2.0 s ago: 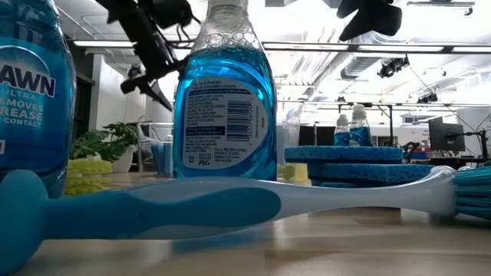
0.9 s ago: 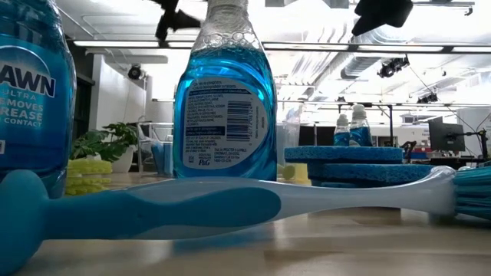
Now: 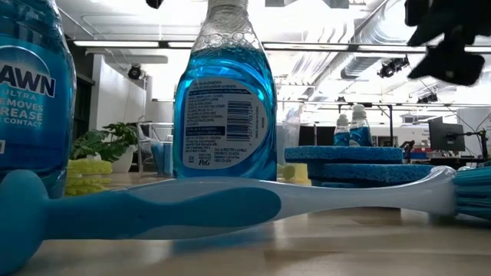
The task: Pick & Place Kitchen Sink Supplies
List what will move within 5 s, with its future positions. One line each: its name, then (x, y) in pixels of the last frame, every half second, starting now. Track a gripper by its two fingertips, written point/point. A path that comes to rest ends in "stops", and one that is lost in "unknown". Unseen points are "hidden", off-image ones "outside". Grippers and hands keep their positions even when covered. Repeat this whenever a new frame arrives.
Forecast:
blue sponge: (344, 154) (344, 154) (344, 154) (344, 154) (338, 132) (331, 105) (326, 37) (338, 13) (344, 17) (343, 26) (333, 22)
robot's left gripper: outside outside outside outside outside outside outside outside (234, 6)/outside (234, 9)/outside (234, 0)/outside
robot's right gripper: (410, 49)/(410, 78) (397, 121)/(412, 147) (375, 146)/(392, 173) (374, 149)/(386, 169) (379, 155)/(381, 159) (372, 124)/(372, 125) (355, 48)/(355, 49) (361, 11)/(361, 11) (369, 32)/(369, 32) (366, 27)/(366, 27) (356, 30)/(356, 30)

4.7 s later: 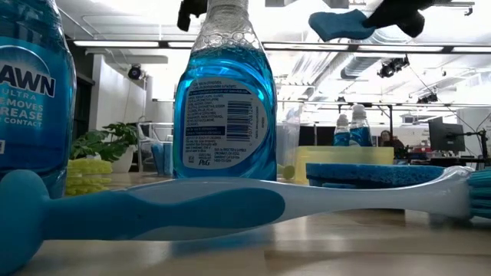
blue sponge: (341, 25) (327, 20) (312, 16) (296, 12) (289, 7) (286, 7) (284, 6) (281, 7) (275, 21) hidden hidden
robot's left gripper: (234, 7)/outside outside outside (257, 16)/outside (260, 22)/outside (263, 10)/outside (266, 2)/outside outside (254, 25)/(254, 25) (213, 53)/(213, 53) (181, 86)/(182, 85)
robot's right gripper: (364, 28)/(364, 28) (355, 31)/(355, 31) (335, 21)/(335, 21) (320, 19)/(320, 19) (315, 13)/(315, 13) (309, 12)/(309, 12) (309, 13)/(309, 13) (313, 2)/(312, 9) outside/(343, 14) (365, 0)/(362, 21) (358, 8)/(361, 27)

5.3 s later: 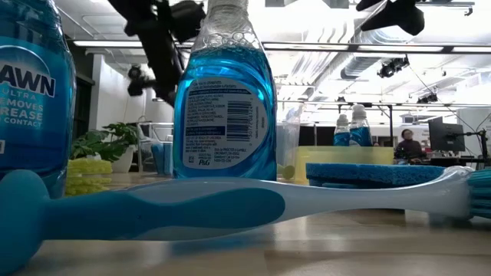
robot's left gripper: (181, 108)/(183, 108) (182, 129)/(184, 129) (181, 131)/(183, 131) (170, 136)/(182, 136) (171, 111)/(185, 107) (204, 46)/(215, 36) outside outside outside outside outside
robot's right gripper: (356, 10)/(361, 29) (355, 12)/(361, 30) (357, 11)/(361, 29) (359, 7)/(362, 27) (363, 1)/(364, 24) outside/(381, 22) (410, 32)/(414, 61) (425, 99)/(444, 125) (418, 140)/(445, 158) (405, 151)/(433, 167) (399, 151)/(428, 167)

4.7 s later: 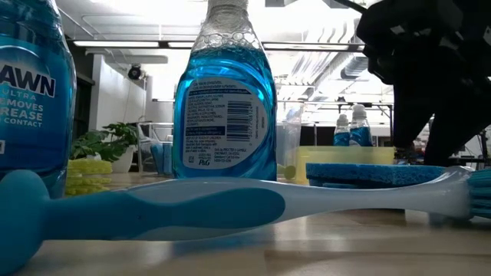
blue sponge: (374, 174) (372, 174) (371, 173) (371, 173) (370, 173) (369, 173) (360, 139) (339, 77) (322, 28) (320, 9) (311, 3)
robot's left gripper: outside outside outside outside outside outside outside outside outside outside (248, 11)/outside
robot's right gripper: (402, 150)/(430, 166) (396, 164)/(426, 179) (390, 171)/(418, 185) (391, 171)/(412, 182) (396, 173)/(410, 181) (405, 177)/(406, 178) (396, 152)/(396, 152) (367, 82)/(367, 82) (343, 32)/(343, 32) (341, 22)/(341, 22) (324, 4)/(324, 4)

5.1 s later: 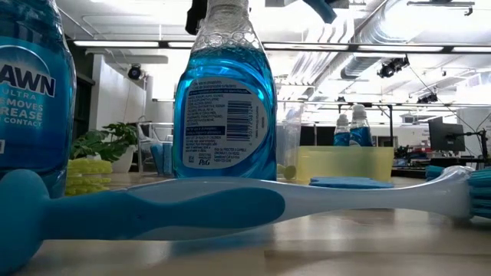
blue sponge: (308, 1) (283, 38) (269, 37) (264, 35) (260, 34) (261, 33) (258, 40) hidden hidden hidden hidden
robot's left gripper: (248, 10)/outside (242, 24)/outside (230, 43)/(244, 9) (230, 42)/(242, 11) (233, 31)/(239, 17) (235, 25)/(235, 24) (235, 27)/(235, 26) (222, 44)/(222, 44) (198, 46)/(198, 46) (177, 79)/(177, 79) (186, 106)/(186, 106)
robot's right gripper: (322, 4)/(322, 4) (297, 37)/(297, 37) (282, 34)/(282, 34) (273, 28)/(273, 28) (274, 31)/(274, 31) (274, 30)/(274, 30) (284, 7)/(282, 15) outside outside outside outside

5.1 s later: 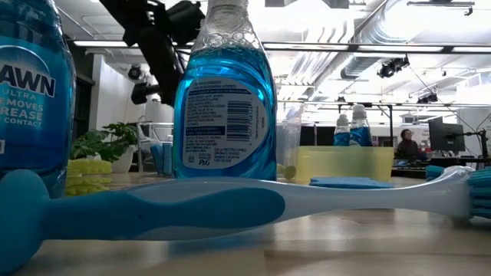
robot's left gripper: (187, 110)/(187, 110) (188, 126)/(190, 126) (186, 129)/(192, 128) (182, 129)/(196, 126) (182, 98)/(196, 94) (175, 65)/(184, 52) (122, 45)/(130, 24) (82, 17)/outside outside outside outside

